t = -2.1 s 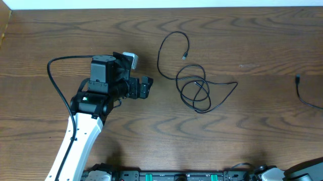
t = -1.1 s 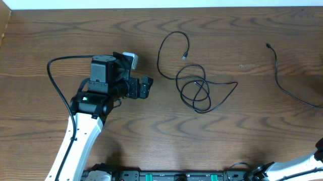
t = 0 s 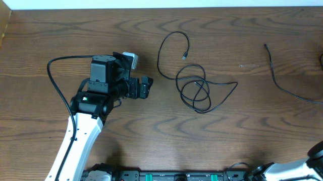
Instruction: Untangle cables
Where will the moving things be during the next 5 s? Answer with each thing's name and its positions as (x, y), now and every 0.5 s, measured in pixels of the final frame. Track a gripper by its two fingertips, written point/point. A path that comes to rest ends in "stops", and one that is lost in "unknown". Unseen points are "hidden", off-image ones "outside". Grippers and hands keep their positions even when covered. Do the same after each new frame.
thin black cable: (286, 81) (286, 81) (286, 80) (287, 80) (310, 50) hidden hidden hidden hidden (322, 90) hidden
robot's right gripper: outside (287, 41)/(312, 38) (260, 55)/(281, 53) (269, 56)/(269, 56) (313, 30)/(313, 30) outside outside outside outside (282, 47)/(305, 49) (220, 61)/(238, 56)

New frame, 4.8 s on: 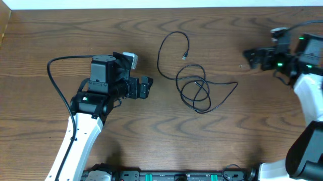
coiled black cable: (194, 79) (194, 79) (194, 79) (194, 79) (194, 79) (194, 79) (194, 79) (194, 79) (193, 77) (200, 70) (225, 63)
robot's right gripper: (246, 52)/(265, 50) (191, 76)/(206, 66) (168, 102)/(179, 89) (170, 101)/(181, 88) (178, 101)/(191, 86) (178, 104)/(190, 90) (178, 107)/(189, 95) (178, 102)/(185, 94) (182, 96)/(182, 96) (187, 86)/(187, 86) (217, 75)/(217, 75)

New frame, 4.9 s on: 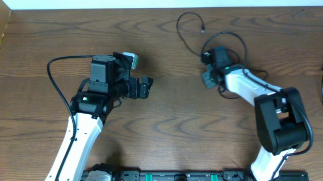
coiled black cable: (219, 63) (250, 60) (283, 64) (308, 74) (317, 78) (315, 78) stops
robot's right gripper: (210, 76)/(210, 76) (245, 71)/(245, 71) (282, 72)/(282, 72) (315, 85)/(315, 85) (298, 75)/(317, 89) (282, 68)/(303, 79) (279, 59)/(304, 68) (270, 67)/(296, 75) stops

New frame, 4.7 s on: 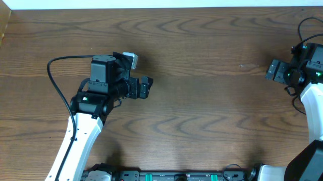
robot's left gripper: (130, 74)/(152, 80) (130, 74)/(152, 80) (130, 74)/(152, 80) (130, 74)/(152, 80) (130, 74)/(152, 80) (115, 77)/(141, 85) (104, 86)/(133, 94) (107, 98)/(133, 105) (96, 101)/(122, 103) (92, 101)/(119, 102) (92, 101)/(119, 102)

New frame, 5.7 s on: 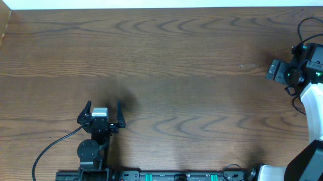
robot's right gripper: (271, 69)/(296, 77) (283, 61)/(313, 70) (293, 53)/(322, 65) (270, 84)/(292, 94) (268, 91)/(289, 102) (250, 96)/(276, 100) (247, 100)/(275, 101) (247, 100)/(275, 101) (244, 101)/(273, 100) stops

